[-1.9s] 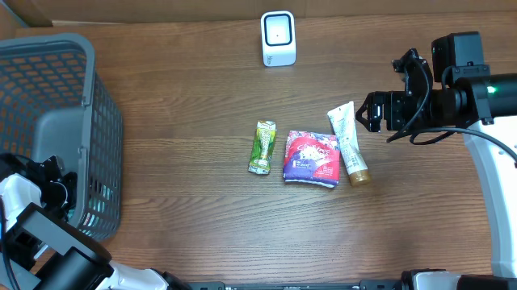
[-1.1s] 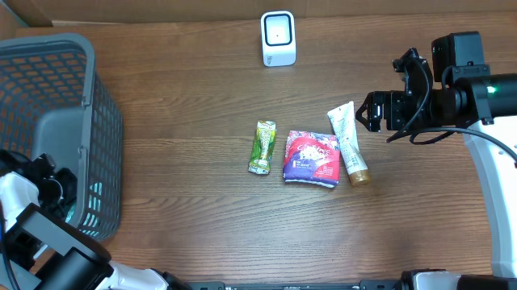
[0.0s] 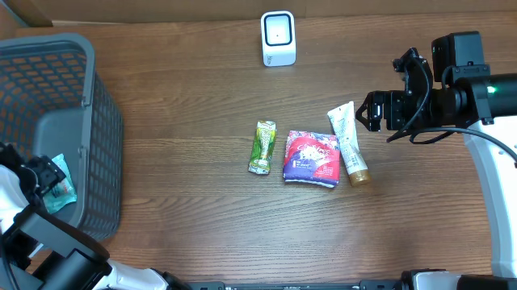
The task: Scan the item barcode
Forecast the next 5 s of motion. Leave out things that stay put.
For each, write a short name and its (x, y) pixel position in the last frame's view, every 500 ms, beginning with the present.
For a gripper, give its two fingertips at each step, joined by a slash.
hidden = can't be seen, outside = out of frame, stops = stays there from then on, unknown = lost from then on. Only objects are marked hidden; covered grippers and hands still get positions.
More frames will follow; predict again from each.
teal wipes packet: (56, 184) (56, 184) (56, 184) (58, 180) (66, 173) (77, 166) (78, 166) (78, 166) (78, 166) (96, 149) (141, 108)
robot's left gripper: (36, 199)/(60, 177) (37, 198)/(61, 179) (39, 198)/(62, 180) (53, 187)/(53, 186) (61, 179)/(61, 179) (63, 162)/(63, 162) (51, 175)/(83, 152) (65, 179)/(94, 159) (78, 167)/(79, 166) (58, 150)/(60, 149) (47, 70)/(49, 69)

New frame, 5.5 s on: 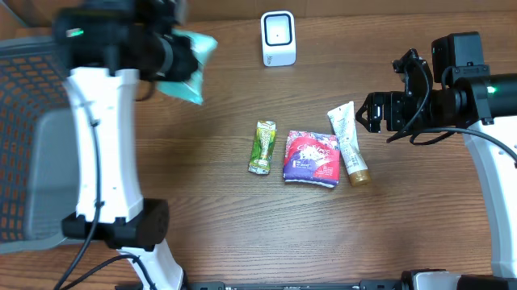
teal wipes packet: (186, 67) (224, 120) (236, 144) stops
robot's left gripper: (188, 68)/(190, 68) (225, 123)/(227, 123) (226, 146)/(244, 144) (220, 90)/(243, 89) (185, 84)/(225, 83) (173, 87)/(224, 83) (88, 98)/(138, 81) stops
robot's right gripper: (358, 118)/(398, 117) (358, 117)/(398, 117) (358, 115)/(398, 114) (358, 114)/(398, 113) (355, 118)/(392, 117) (348, 147)/(380, 147) (345, 151)/(375, 150) (349, 152)/(377, 152) (353, 159)/(363, 159) (351, 158)/(357, 159) (357, 121)/(379, 131)

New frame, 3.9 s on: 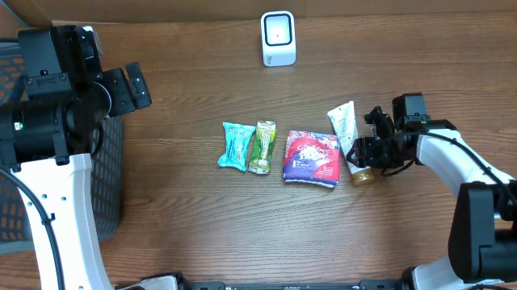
white tube with gold cap: (351, 143) (350, 144) (350, 146) (350, 147) (356, 146) (365, 148) (389, 164) (389, 164) (384, 161) (378, 156) (378, 155)
robot's right gripper: (350, 159)/(367, 159) (352, 159)/(354, 159) (361, 129)/(381, 140) (344, 132)/(367, 139) (345, 142)/(353, 145) (374, 137)/(374, 137) (396, 151)/(411, 163) (387, 172)/(403, 178) (378, 185)/(392, 189) (368, 150)/(379, 155) (389, 135)/(395, 137)

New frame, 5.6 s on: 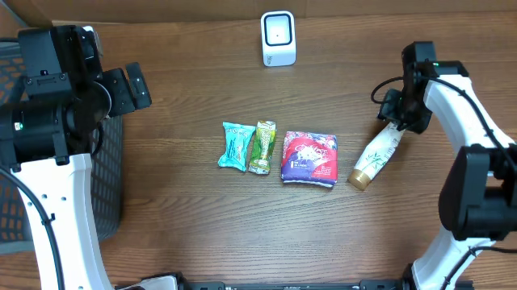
white tube with gold cap: (379, 154) (380, 158) (380, 160) (398, 170) (400, 166) (399, 159) (394, 178) (384, 190) (375, 159) (374, 151) (377, 156)
robot's right gripper: (385, 119)/(406, 127) (386, 138)/(401, 146) (395, 142)/(398, 144) (419, 156)/(421, 158) (418, 145)/(420, 147) (414, 131)/(416, 132) (405, 155)/(407, 156) (397, 161)/(399, 162) (384, 148)/(385, 149) (377, 129)/(380, 130) (388, 127)/(402, 136)

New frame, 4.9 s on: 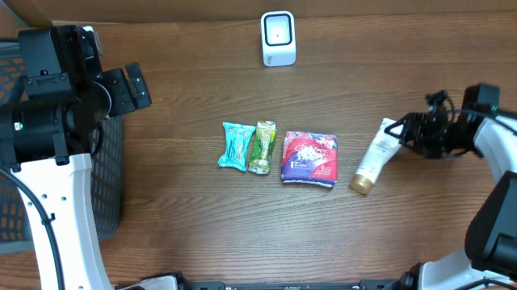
green snack pouch: (263, 147) (263, 147) (263, 147) (263, 147) (263, 147) (263, 147) (263, 147) (261, 147) (256, 146) stops
pink and purple liner pack: (309, 159) (309, 159) (309, 159) (305, 156) (302, 155) (302, 155) (302, 155) (301, 155) (294, 155) (289, 155) (289, 155)
white tube with gold cap: (377, 155) (378, 156) (378, 156) (372, 141) (369, 134) (368, 134) (360, 134) (349, 133) (339, 135) (331, 113) (324, 57)
robot's right gripper: (386, 132)/(399, 141) (376, 161)/(390, 166) (384, 188)/(388, 190) (359, 139)/(363, 141) (362, 104)/(396, 108) (368, 134)/(388, 133) (354, 142)/(363, 143) (347, 134)/(358, 142) (328, 132)/(329, 132) (343, 108)/(343, 108) (329, 28)/(329, 28)

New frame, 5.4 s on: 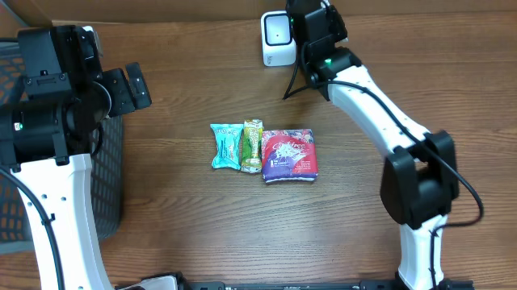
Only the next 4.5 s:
white tube with gold cap: (319, 12) (307, 18) (292, 27) (289, 38) (347, 70) (423, 100) (431, 119) (435, 128) stops
robot's right gripper: (324, 14)/(324, 14) (312, 28)/(312, 28) (303, 38)/(303, 38) (298, 48)/(298, 48) (338, 49)/(338, 49) (432, 106)/(432, 106) (430, 122)/(431, 123) (419, 111)/(433, 126) (287, 148)/(312, 143) (268, 171)/(288, 159)

